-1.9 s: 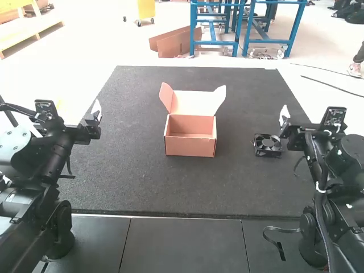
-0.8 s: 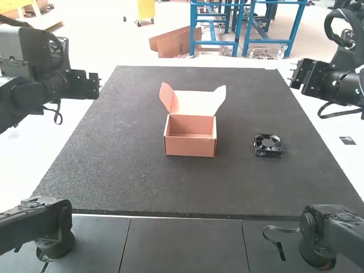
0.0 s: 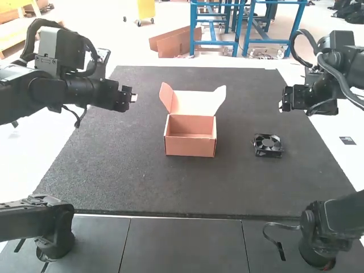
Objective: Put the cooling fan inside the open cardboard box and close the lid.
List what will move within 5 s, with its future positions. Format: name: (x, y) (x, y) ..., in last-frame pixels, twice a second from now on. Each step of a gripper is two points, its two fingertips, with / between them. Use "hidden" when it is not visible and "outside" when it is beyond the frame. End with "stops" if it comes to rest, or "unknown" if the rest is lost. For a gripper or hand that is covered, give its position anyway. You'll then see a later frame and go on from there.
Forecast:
black cooling fan: (268, 146) (268, 146) (268, 146) (268, 146) (268, 146) (268, 146) (270, 146) (269, 140) (265, 122) (261, 104) (235, 101)
robot's left gripper: (105, 90)/(134, 96) (112, 90)/(141, 96) (117, 92)/(144, 97) (122, 99)/(149, 105) (122, 101)/(149, 107) (122, 102)/(148, 107) (122, 102)/(148, 108) (121, 103)/(148, 109) (122, 103)/(148, 109) (121, 100)/(147, 105) (118, 106)/(145, 113)
robot's right gripper: (283, 109)/(312, 111) (285, 124)/(312, 126) (280, 136)/(306, 138) (278, 141)/(302, 143) (278, 142)/(302, 144) (277, 146)/(302, 148) (281, 147)/(291, 149) (283, 148)/(283, 148) (293, 123)/(293, 123) (287, 106)/(287, 106) (246, 98)/(246, 98)

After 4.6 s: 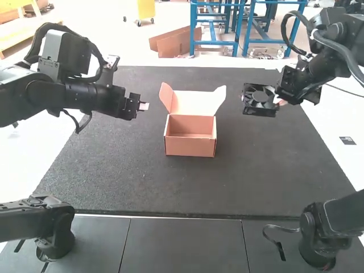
black cooling fan: (260, 100) (229, 101) (198, 101) (191, 109) (191, 118) (190, 127) (191, 137) stops
robot's left gripper: (119, 100)/(146, 106) (118, 106)/(145, 113) (119, 106)/(146, 113) (119, 100)/(146, 106) (119, 101)/(146, 108) (118, 97)/(145, 103) (114, 86)/(142, 90) (109, 81)/(137, 81) (115, 84)/(142, 84) (123, 81)/(148, 81) (126, 84)/(150, 84)
robot's right gripper: (277, 103)/(277, 103) (244, 98)/(244, 98) (212, 104)/(212, 104) (203, 112)/(203, 112) (204, 118)/(204, 118) (203, 126)/(203, 126) (191, 119)/(206, 123) (206, 70)/(230, 76) (223, 78)/(246, 80) (216, 78)/(238, 81) (214, 77)/(235, 80)

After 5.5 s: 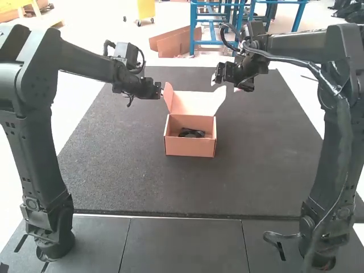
robot's left gripper: (139, 94)/(161, 93) (151, 89)/(173, 88) (151, 90)/(173, 90) (151, 90)/(173, 90) (151, 91)/(172, 90) (151, 91)/(172, 91) (150, 95)/(172, 95) (149, 97)/(170, 97) (150, 94)/(172, 94) (147, 100)/(170, 100) (146, 103)/(168, 103)
robot's right gripper: (213, 83)/(234, 88) (216, 83)/(230, 87) (218, 90)/(226, 92) (219, 90)/(224, 92) (222, 91)/(222, 91) (218, 91)/(218, 91) (216, 95)/(216, 95) (214, 101)/(214, 101) (215, 104)/(215, 104) (215, 109)/(215, 109) (211, 119)/(211, 119)

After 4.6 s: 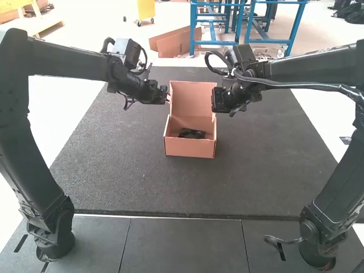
cardboard box with hinged lid: (191, 120) (191, 123) (190, 125) (190, 127) (190, 128) (190, 128) (190, 128) (190, 129) (190, 131) stops
robot's left gripper: (147, 101)/(169, 100) (145, 103)/(168, 103) (142, 111)/(164, 111) (136, 111)/(160, 111) (133, 101)/(157, 100) (139, 72)/(163, 70) (165, 78)/(189, 79) (175, 98)/(198, 101) (177, 104)/(201, 108) (177, 103)/(200, 107) (175, 103)/(197, 104)
robot's right gripper: (214, 109)/(214, 109) (211, 120)/(211, 120) (210, 130)/(210, 130) (214, 133)/(214, 133) (204, 132)/(227, 128) (222, 105)/(246, 105) (231, 98)/(255, 100) (229, 94)/(253, 99) (230, 95)/(253, 100) (230, 95)/(253, 100) (231, 99)/(255, 104)

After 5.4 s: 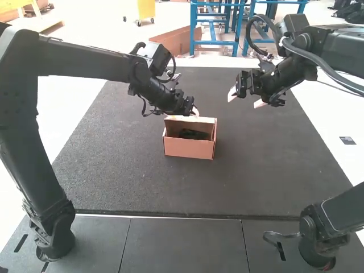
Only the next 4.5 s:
robot's left gripper: (174, 116)/(197, 116) (173, 130)/(194, 130) (170, 121)/(192, 123) (152, 86)/(176, 88) (122, 67)/(150, 73) (92, 78)/(123, 83) (82, 99)/(114, 103) (78, 108)/(110, 112) (83, 124)/(113, 127) (83, 124)/(113, 128)
robot's right gripper: (231, 99)/(255, 104) (231, 100)/(255, 104) (231, 100)/(255, 105) (236, 94)/(260, 98) (248, 75)/(275, 75) (265, 70)/(297, 67) (271, 97)/(303, 95) (268, 113)/(298, 111) (273, 126)/(304, 126) (279, 132)/(310, 132)

